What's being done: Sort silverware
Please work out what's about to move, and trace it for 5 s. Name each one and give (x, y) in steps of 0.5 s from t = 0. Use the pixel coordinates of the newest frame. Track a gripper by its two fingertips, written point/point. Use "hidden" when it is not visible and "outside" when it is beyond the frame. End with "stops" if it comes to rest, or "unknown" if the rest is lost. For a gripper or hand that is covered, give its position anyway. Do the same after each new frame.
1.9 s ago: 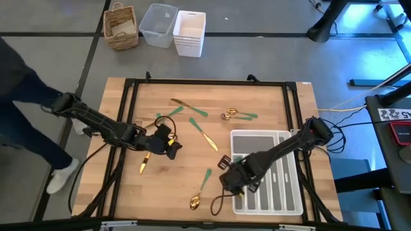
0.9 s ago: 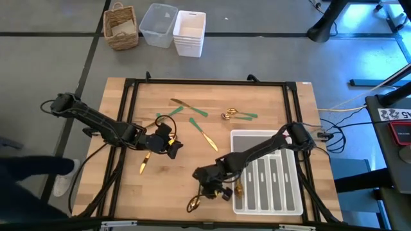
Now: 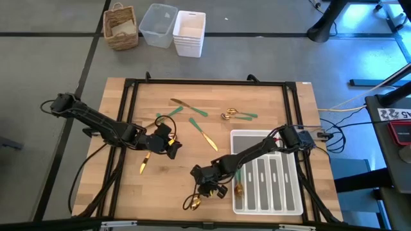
gold spoon with green handle: (200, 191) (202, 189) (214, 178) (233, 177) (253, 176) (266, 176) (256, 182) (252, 178) (249, 175) stops
robot's right gripper: (203, 188)/(200, 186) (204, 185)/(204, 185) (216, 178)/(216, 177) (230, 185)/(230, 185) (259, 176)/(259, 176) (268, 178)/(268, 177) (255, 184)/(255, 183) (254, 181)/(252, 179) (247, 175)/(245, 173) (250, 175)/(248, 172) (255, 173)/(251, 168)

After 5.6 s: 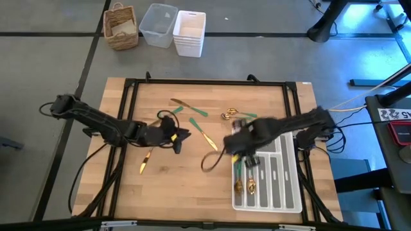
small gold spoon with green handle: (241, 114) (241, 114) (241, 114) (241, 114) (241, 114) (242, 112) (253, 111) (258, 146) (267, 173) (266, 181) (257, 177)
robot's left gripper: (189, 130)/(191, 133) (196, 125)/(197, 127) (195, 126)/(197, 129) (194, 126)/(196, 129) (194, 127)/(196, 129) stops
robot's right gripper: (241, 148)/(239, 141) (237, 103)/(238, 97) (240, 106)/(242, 101) (239, 112)/(241, 107) (238, 114)/(239, 109) (239, 111)/(239, 110) (248, 113)/(248, 113) (252, 150)/(252, 150) (268, 183)/(268, 183) (264, 185)/(264, 185) (254, 182)/(254, 182)

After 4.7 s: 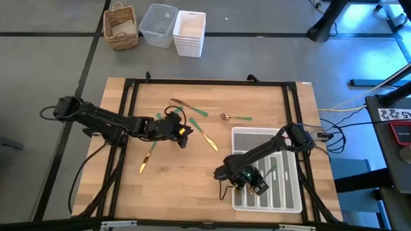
small gold spoon with green handle: (262, 179) (254, 176) (252, 178) stops
robot's left gripper: (191, 128)/(193, 130) (191, 128)/(193, 130) (191, 128)/(193, 130) (194, 126)/(196, 129) (208, 111)/(210, 114) (236, 107)/(237, 110) (236, 112)/(237, 115) (234, 115)/(234, 118) (231, 114)/(231, 117) (228, 120)/(228, 120) (230, 122)/(230, 122)
robot's right gripper: (261, 183)/(261, 183) (254, 181)/(253, 179) (254, 178)/(251, 173) (237, 165)/(234, 160) (244, 109)/(245, 103) (268, 85)/(270, 80) (273, 97)/(275, 93) (260, 112)/(260, 108) stops

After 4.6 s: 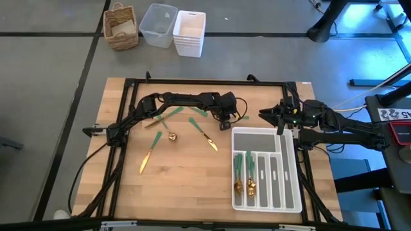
small gold spoon with green handle: (233, 117) (237, 123) (241, 128) (245, 136) (248, 155) (251, 173) (251, 180) stops
robot's left gripper: (227, 121)/(227, 121) (232, 120)/(232, 120) (240, 118)/(240, 118) (241, 142)/(241, 142) (254, 169)/(255, 169) (251, 176)/(251, 176) (251, 175)/(253, 174) (262, 174)/(264, 174) (254, 150)/(256, 151) (195, 125)/(197, 125) (176, 115)/(176, 115)
robot's right gripper: (259, 115)/(259, 111) (259, 115)/(259, 111) (260, 114)/(261, 111) (264, 124)/(264, 120) (267, 125)/(266, 120) (267, 128)/(266, 124) (267, 128)/(266, 124) (268, 133)/(267, 128) (268, 135)/(267, 130) (253, 132)/(253, 128) (230, 132)/(230, 128)

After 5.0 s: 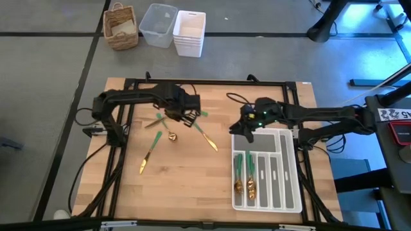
gold knife with green handle: (164, 117) (164, 117) (164, 117) (164, 117) (164, 118) (166, 119) (175, 124) (186, 131) (212, 144) (243, 157) (261, 173)
robot's left gripper: (176, 115)/(176, 115) (166, 113)/(166, 113) (164, 115)/(167, 117) (163, 116)/(166, 120) (164, 119)/(166, 120) (166, 119)/(167, 120) (175, 124)/(176, 124) (187, 133)/(188, 133) (217, 141)/(218, 141) (245, 158)/(246, 158) (266, 171)/(267, 171)
robot's right gripper: (230, 132)/(230, 128) (224, 118)/(224, 115) (219, 116)/(221, 113) (217, 121)/(218, 118) (217, 121)/(218, 118) (217, 123)/(218, 119) (220, 119)/(221, 116) (232, 120)/(232, 116) (251, 117)/(252, 112) (257, 120)/(258, 115) (269, 118)/(270, 113)

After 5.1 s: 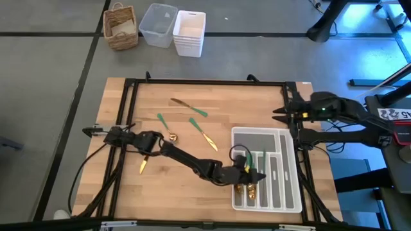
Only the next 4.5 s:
robot's left gripper: (265, 175)/(266, 175) (262, 178)/(263, 178) (264, 174)/(266, 174) (267, 176)/(268, 175) (265, 175)/(266, 175) (264, 174)/(267, 174) (277, 173)/(279, 173) (270, 143)/(267, 143) (251, 116)/(251, 116) (238, 74)/(238, 74)
robot's right gripper: (272, 117)/(272, 112) (275, 117)/(276, 111) (275, 117)/(276, 111) (277, 118)/(278, 113) (277, 116)/(278, 111) (277, 116)/(278, 111) (277, 116)/(278, 111) (268, 123)/(269, 119) (267, 121)/(268, 116) (258, 117)/(260, 114)

